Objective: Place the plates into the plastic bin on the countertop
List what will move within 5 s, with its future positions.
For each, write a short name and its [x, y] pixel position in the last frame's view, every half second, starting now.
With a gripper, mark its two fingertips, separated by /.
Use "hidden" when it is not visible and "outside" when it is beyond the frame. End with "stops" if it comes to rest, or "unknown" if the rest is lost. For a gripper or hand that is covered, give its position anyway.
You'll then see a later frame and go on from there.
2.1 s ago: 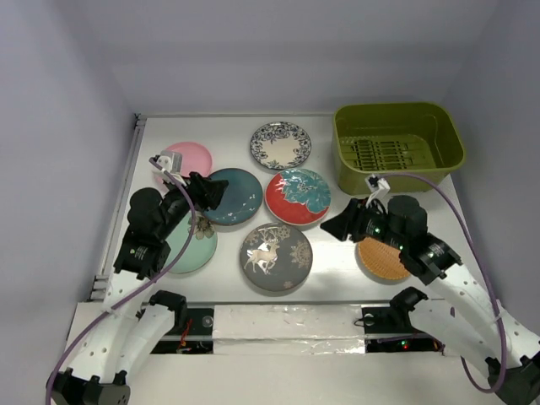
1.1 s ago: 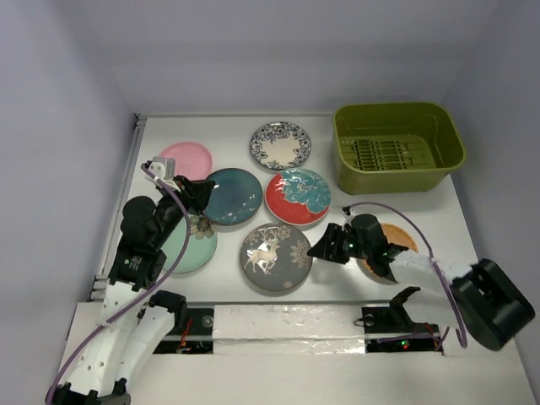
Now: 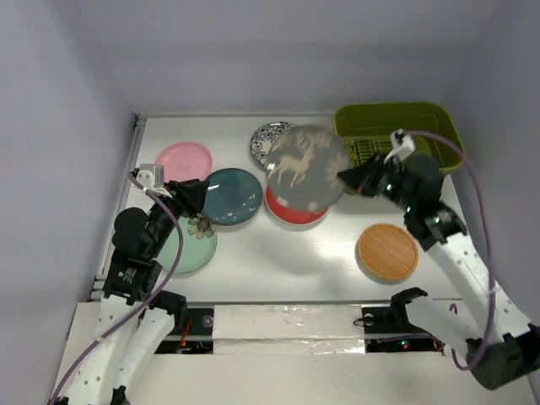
gray reindeer plate: [307, 169] [386, 132] [384, 142] [383, 151] stops
mint green flower plate: [186, 242] [186, 242] [186, 242] [186, 242] [186, 242] [186, 242] [195, 247] [210, 253] [346, 122] [386, 144] [385, 152]
robot's left gripper: [199, 179]/[207, 180] [201, 181]/[209, 182] [201, 182]/[210, 184] [201, 182]/[210, 184] [201, 183]/[207, 183] [192, 184]/[195, 184] [190, 184]/[194, 184] [174, 185]/[182, 184] [177, 184]/[186, 184] [185, 185]/[197, 185] [201, 188]/[212, 188]
robot's right gripper: [340, 171]/[340, 171] [407, 139]/[407, 139] [404, 150]/[404, 150] [410, 147]/[424, 157] [364, 128]/[364, 128] [236, 233]/[249, 234] [207, 239]/[212, 241] [236, 242]/[236, 242] [389, 128]/[389, 128] [405, 153]/[405, 153] [407, 145]/[423, 160]

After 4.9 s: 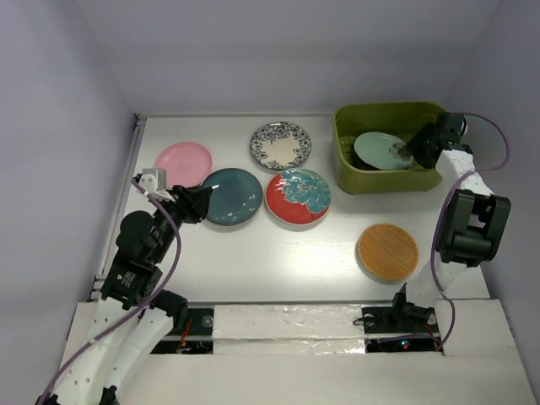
dark teal plate: [229, 197] [229, 197] [229, 197] [230, 197] [239, 202] [315, 152] [387, 134] [388, 144] [396, 154] stops
robot's left gripper: [199, 186]/[210, 186] [202, 189]/[208, 190] [198, 189]/[200, 189] [198, 190]/[202, 190] [198, 191]/[201, 191] stops
robot's right gripper: [406, 148]/[417, 159] [398, 128]/[398, 128] [249, 216]/[264, 223] [236, 209]/[244, 219] [250, 216]/[250, 216] [364, 150]/[365, 150] [409, 144]/[410, 144] [402, 156]/[404, 159] [416, 140]/[432, 156] [348, 199]/[348, 199] [317, 218]/[323, 227]

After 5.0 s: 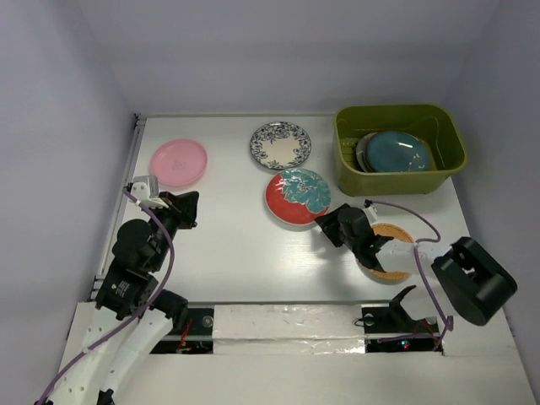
red plate with teal flower: [298, 197] [295, 194] [320, 181] [380, 128] [385, 143] [384, 143] [397, 151] stops
robot's left gripper: [195, 191]/[197, 191] [194, 191]/[197, 191] [193, 191]/[196, 191] [193, 191]/[196, 191] [192, 191]/[196, 191] [192, 192]/[196, 191] [192, 192]/[196, 191] [194, 191]/[196, 191] [186, 180]/[190, 178] [163, 195]/[170, 184] [159, 191]/[165, 179]
robot's right gripper: [317, 218]/[323, 227] [311, 212]/[311, 212] [312, 214]/[312, 215] [412, 125]/[413, 125] [400, 151]/[401, 151] [400, 146]/[410, 157] [407, 142]/[425, 159] [338, 136]/[338, 136] [248, 175]/[248, 175] [255, 197]/[257, 197] [260, 203]/[262, 203]

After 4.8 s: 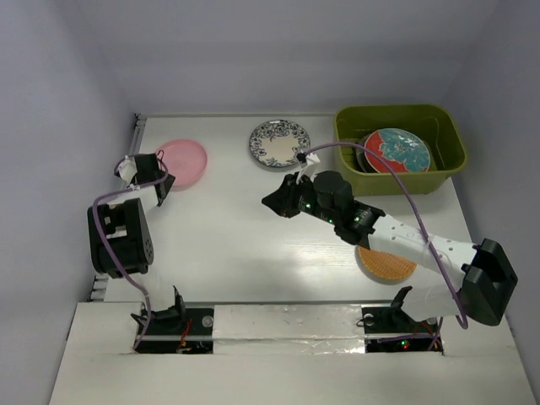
pink plate: [178, 163] [182, 163] [198, 145] [230, 163] [254, 174] [333, 135] [395, 124] [392, 144] [396, 151] stops
robot's left gripper: [160, 194]/[167, 182] [164, 180]/[164, 179] [168, 164]/[169, 162] [205, 181]/[207, 179] [221, 186]/[223, 185] [229, 176]/[239, 173] [246, 167]/[260, 164] [244, 166]/[260, 160] [249, 157]/[263, 148] [255, 157]/[261, 153] [256, 157]/[257, 155]
robot's right gripper: [261, 200]/[263, 199] [255, 210]/[260, 208] [251, 177]/[272, 172] [269, 157]/[291, 156] [276, 163]/[276, 163] [353, 130]/[355, 131] [417, 132]/[418, 133] [414, 134]/[426, 151] [411, 134]/[422, 147] [391, 149]/[402, 157] [386, 158]/[388, 159]

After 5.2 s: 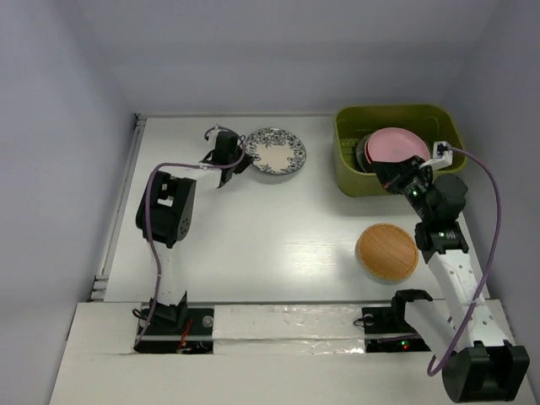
white plate with blue floral rim: [275, 151] [267, 166] [270, 164] [290, 170] [347, 143] [395, 128] [397, 138] [400, 150] stops
orange woven plate: [387, 251] [387, 251] [387, 251] [387, 251] [387, 251] [387, 251] [387, 251] [387, 251] [383, 250] [338, 222] [326, 186]
robot's left gripper: [250, 159]/[251, 157] [241, 167]/[243, 166] [239, 168]/[241, 167] [249, 175]/[250, 174] [268, 181]/[276, 178] [322, 207]/[336, 209] [345, 229]/[362, 235] [359, 239]/[374, 245] [364, 242]/[367, 243] [314, 200]/[316, 200] [302, 173]/[303, 172]
robot's right gripper: [371, 162]/[371, 162] [322, 175]/[337, 180] [309, 174]/[326, 181] [305, 175]/[309, 177] [358, 141]/[358, 141] [417, 135]/[417, 136] [416, 136]/[425, 155] [427, 128]/[439, 150] [430, 146]/[436, 157] [395, 166]/[409, 177] [354, 180]/[367, 183]

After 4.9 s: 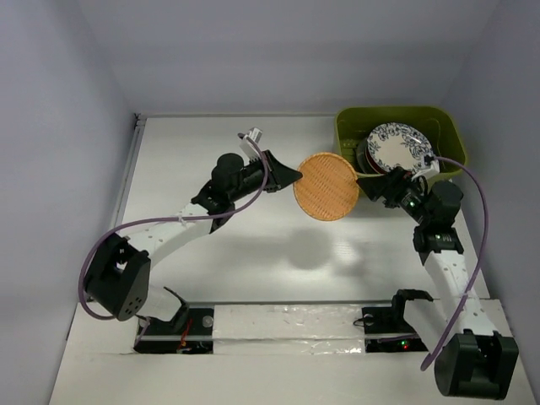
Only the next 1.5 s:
orange woven plate: [326, 186] [327, 184] [381, 117] [392, 141]
robot's left gripper: [300, 173]/[302, 173] [297, 171]/[306, 169] [250, 175]/[274, 176] [231, 188]/[258, 190]
robot's right gripper: [358, 179]/[372, 183] [352, 178]/[352, 178] [403, 122]/[403, 122] [414, 129]/[427, 150]

